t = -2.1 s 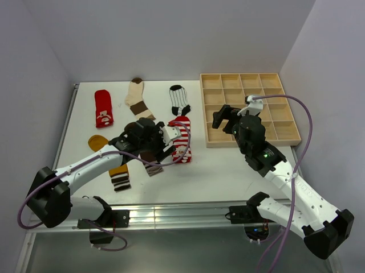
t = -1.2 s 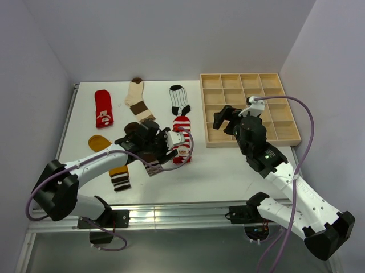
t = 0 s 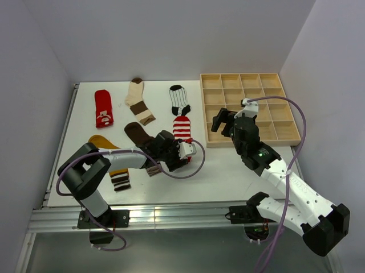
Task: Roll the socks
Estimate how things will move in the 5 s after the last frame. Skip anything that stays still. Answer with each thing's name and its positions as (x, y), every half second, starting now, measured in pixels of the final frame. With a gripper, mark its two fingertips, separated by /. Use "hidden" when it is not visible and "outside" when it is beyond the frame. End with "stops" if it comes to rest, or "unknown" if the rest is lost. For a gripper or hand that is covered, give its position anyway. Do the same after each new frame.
red and white striped sock: (182, 139) (182, 139) (182, 140) (184, 142) (182, 147) (180, 150) (180, 151) (180, 151) (180, 151) (183, 152) (185, 154)
robot's left gripper: (180, 154)/(183, 166) (180, 153)/(183, 164) (181, 157)/(183, 163) (182, 159)/(183, 161) (177, 166)/(178, 167) (177, 171)/(177, 171) (176, 172)/(177, 172) (176, 172)/(177, 172) (176, 171)/(177, 172) (173, 161)/(176, 164) (165, 148)/(170, 151)
robot's right gripper: (214, 117)/(233, 121) (215, 118)/(233, 121) (215, 119)/(233, 122) (212, 126)/(227, 128) (195, 143)/(207, 141) (179, 164)/(188, 158) (177, 169)/(184, 164) (178, 171)/(183, 168) (180, 169)/(180, 169) (180, 170)/(180, 170) (182, 171)/(182, 171)

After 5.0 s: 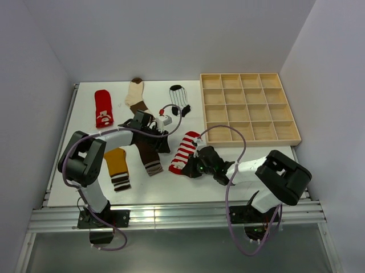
red and white striped sock: (185, 154) (187, 153) (187, 154) (187, 155) (188, 155) (189, 156) (191, 156) (192, 155) (190, 154) (185, 154) (180, 155)
robot's left gripper: (166, 148)/(170, 151) (169, 148)/(174, 159) (171, 160)/(173, 177) (173, 164)/(174, 182) (178, 168)/(177, 184) (184, 170)/(183, 181) (186, 172)/(185, 178) (187, 173)/(187, 176) (189, 170)/(189, 172) (185, 171)/(185, 172) (180, 173)/(180, 173)
robot's right gripper: (182, 172)/(182, 172) (185, 171)/(185, 171) (184, 173)/(184, 173) (183, 174)/(183, 174) (185, 175)/(185, 175) (188, 176)/(188, 176) (189, 176)/(189, 176) (191, 175)/(191, 175) (197, 167)/(204, 169) (196, 162)/(202, 162) (183, 170)/(188, 167)

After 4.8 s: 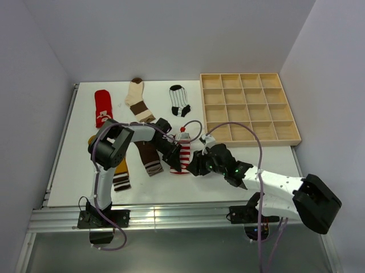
robot's left gripper: (181, 171)/(181, 171) (178, 174)/(178, 174) (177, 174)/(177, 174) (174, 162)/(176, 163) (169, 147)/(172, 150) (168, 144)/(172, 154) (169, 164)/(169, 178) (173, 165)/(172, 177) (176, 168)/(174, 178) (179, 169)/(178, 177) (181, 173)/(180, 175)
robot's right gripper: (186, 167)/(192, 165) (179, 174)/(184, 171) (179, 174)/(179, 174) (177, 173)/(177, 173) (180, 173)/(180, 173) (183, 173)/(183, 173) (181, 174)/(181, 174) (180, 174)/(180, 174) (182, 174)/(182, 174) stops

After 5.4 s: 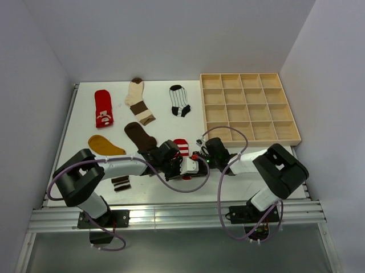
red and white striped sock: (182, 159) (178, 160) (174, 160) (171, 160) (168, 161) (167, 161) (167, 161) (164, 162) (163, 161) stops
robot's left gripper: (182, 175)/(182, 178) (177, 172)/(177, 174) (172, 174)/(172, 175) (168, 174)/(168, 175) (167, 175)/(167, 175) (166, 173)/(166, 174) (165, 150)/(166, 153) (146, 129)/(151, 132) (139, 144)/(144, 151) (148, 159)/(152, 170) (152, 165)/(154, 178)
robot's right gripper: (185, 175)/(187, 176) (189, 171)/(194, 171) (183, 167)/(189, 165) (174, 173)/(180, 170) (167, 176)/(174, 172) (167, 174)/(167, 173) (167, 175)/(167, 174) (165, 174)/(166, 174) (162, 173)/(163, 173) stops

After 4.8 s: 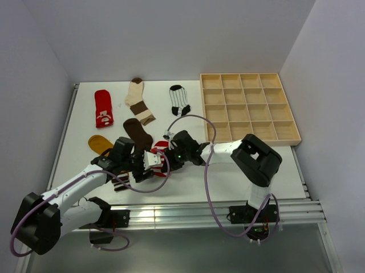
red and white striped sock: (161, 159) (161, 159) (160, 159) (160, 159) (160, 159) (162, 160) (158, 161) (155, 161) (151, 162) stops
robot's left gripper: (151, 162)/(153, 176) (156, 166)/(157, 178) (159, 166)/(160, 179) (160, 166)/(161, 178) (161, 170)/(162, 175) (163, 173)/(163, 176) (157, 173)/(157, 175) (152, 169)/(152, 171) (149, 172)/(149, 174) stops
robot's right gripper: (163, 171)/(163, 171) (164, 170)/(165, 170) (165, 171)/(165, 170) (164, 171)/(165, 171) (164, 171)/(164, 171) (167, 172)/(172, 170) (179, 169)/(186, 167) (167, 166)/(173, 163) (154, 169)/(160, 164) (150, 171)/(157, 166) (148, 174)/(154, 168)

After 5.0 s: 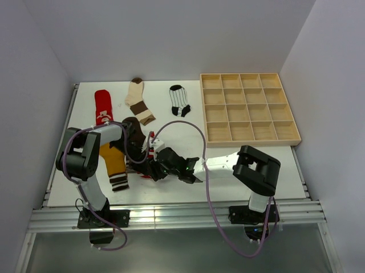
robot's left gripper: (148, 173)/(148, 174) (148, 173)/(148, 175) (148, 174)/(148, 176) (149, 173)/(149, 175) (149, 173)/(149, 174) (148, 173)/(148, 174) (148, 172)/(148, 173) (148, 165)/(149, 169) (140, 150)/(143, 153) (122, 134)/(128, 137) (120, 137)/(133, 150)
robot's right gripper: (148, 174)/(154, 168) (148, 172)/(151, 169) (149, 175)/(155, 170) (151, 181)/(156, 176) (149, 178)/(155, 172) (149, 177)/(154, 172) (150, 175)/(151, 174) (150, 174)/(151, 173) (150, 176)/(151, 175) (153, 175)/(154, 174) (156, 176)/(157, 175)

